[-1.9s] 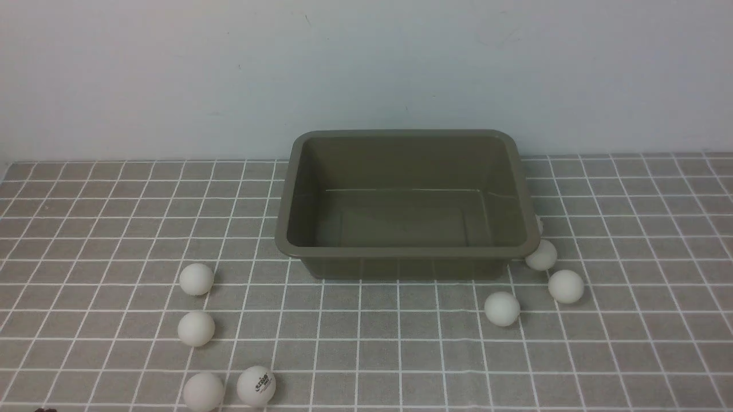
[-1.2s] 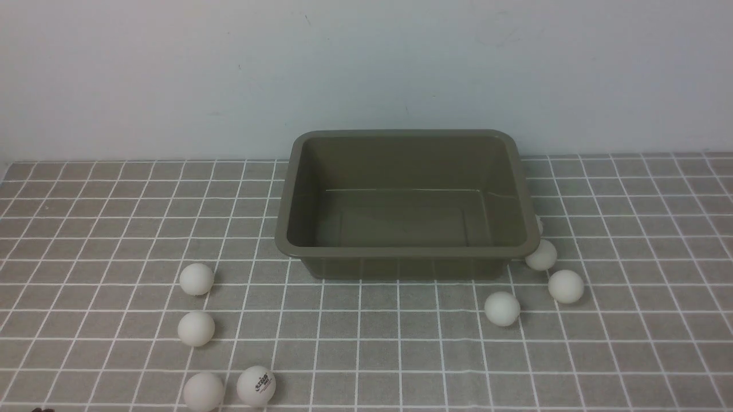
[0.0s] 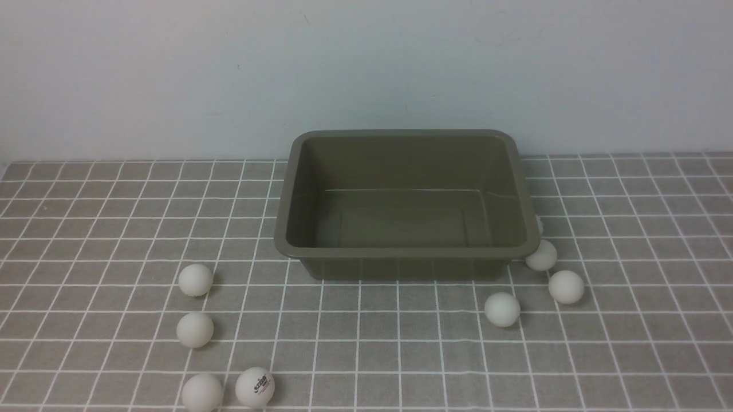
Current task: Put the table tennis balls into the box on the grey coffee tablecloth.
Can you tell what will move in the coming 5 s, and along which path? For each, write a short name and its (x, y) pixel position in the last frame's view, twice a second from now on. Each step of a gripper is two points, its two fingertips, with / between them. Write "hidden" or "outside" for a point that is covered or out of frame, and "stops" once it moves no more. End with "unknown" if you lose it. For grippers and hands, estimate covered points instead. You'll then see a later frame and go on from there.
white table tennis ball: (203, 391) (203, 391) (203, 391) (203, 391) hidden (309, 185) (322, 201) (334, 218) (331, 224) (332, 236) (339, 241)
white table tennis ball with logo: (257, 386) (257, 386) (257, 386) (257, 386) (257, 387) (258, 387) (258, 387) (258, 387) (257, 386) (268, 342) (321, 251)
white table tennis ball: (566, 286) (566, 286) (566, 286) (566, 286) (566, 286) (566, 286) hidden hidden (433, 229) (407, 211) hidden
robot's left gripper: outside (117, 382)/(117, 382) (183, 377)/(184, 377) (186, 374)/(227, 389) (184, 329)/(213, 341) (294, 170)/(321, 178) (296, 152)/(313, 157) (272, 334)/(272, 334) (235, 360)/(277, 388) (258, 276)/(286, 293) (318, 183)/(348, 199)
robot's right gripper: outside outside outside outside outside (579, 257)/(610, 254) (562, 293)/(591, 291) (511, 149)/(541, 147) (498, 134)/(544, 123) (640, 189)/(645, 189) (495, 298)/(532, 290)

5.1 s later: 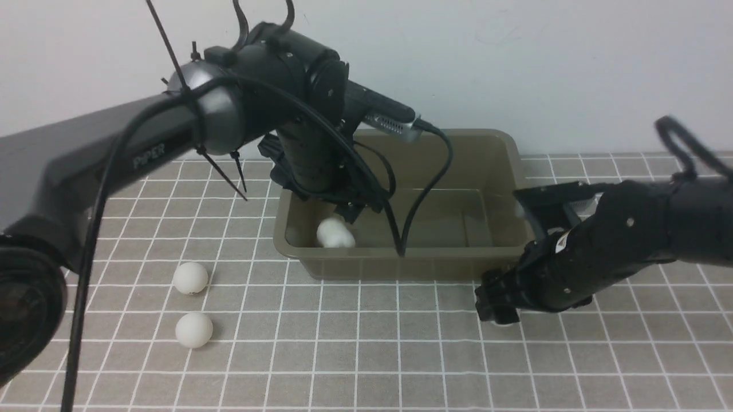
white table tennis ball: (340, 241) (369, 190) (386, 193) (389, 190) (373, 192) (366, 191) (377, 192) (385, 192) (377, 192) stops
white table tennis ball with logo: (331, 232) (334, 189) (330, 188) stops
white table tennis ball: (196, 328) (196, 328) (196, 328) (205, 298) (265, 182) (313, 245) (312, 249) stops
white table tennis ball: (191, 277) (191, 277) hidden hidden (191, 277) (191, 277) (191, 277) (191, 277) (199, 166) (337, 229) (360, 237)
white table tennis ball: hidden (407, 213) (449, 190) (467, 189) stops
white table tennis ball: (502, 308) hidden (451, 216) (424, 201) (427, 194) (435, 194) (432, 193) stops
white table tennis ball: hidden (541, 254) (541, 254) (541, 254) (541, 254) (529, 250) (474, 231) (421, 217) (387, 212) (376, 223) (391, 236)
white table tennis ball: hidden hidden (527, 228) (527, 228) (527, 228) (527, 228) (527, 228) (527, 228) (527, 228) (527, 228) (560, 171)
robot's left gripper: (316, 190)/(353, 210) (175, 154)/(175, 154) (170, 310)/(193, 312) (180, 319)/(210, 324) (271, 176)/(298, 182) (241, 149)/(251, 152) (149, 260)/(149, 260) (172, 276)/(209, 275) (195, 172)/(223, 172) (317, 199)/(354, 208) (237, 100)/(238, 101)
robot's right gripper: (487, 308)/(531, 299) (503, 254)/(534, 247) (454, 146)/(499, 134) (676, 136)/(680, 135) (551, 258)/(584, 256) (529, 258)/(554, 255) (508, 110)/(536, 107) (486, 116)/(529, 105) (644, 193)/(646, 193) (516, 223)/(555, 226) (536, 181)/(561, 185)

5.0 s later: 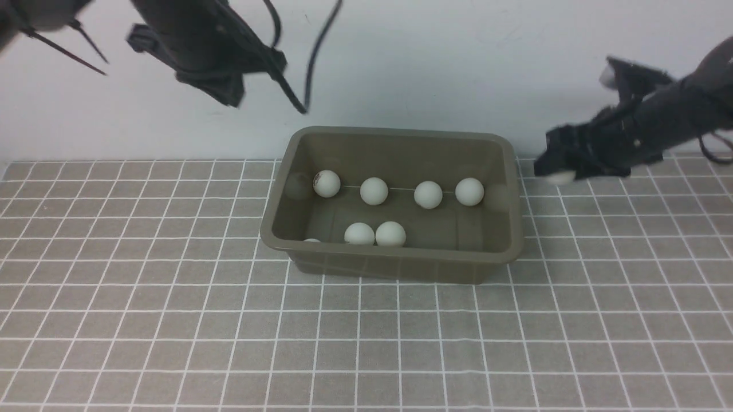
white table tennis ball: (360, 237) (355, 242) (351, 247) (347, 252) (358, 253) stops
white table tennis ball: (391, 236) (376, 228) (362, 221) (347, 214) (367, 228) (386, 237) (398, 240) stops
white table tennis ball: (560, 171) (528, 190) (497, 209) (465, 229) (462, 224) stops
robot's left gripper: (237, 100)/(238, 101) (149, 197)/(149, 197) (88, 207)/(88, 207) (70, 228)/(70, 228) (10, 340)/(10, 340) outside outside stops
robot's right gripper: (536, 181)/(561, 185) (454, 115)/(493, 109) outside outside outside outside outside outside outside outside outside

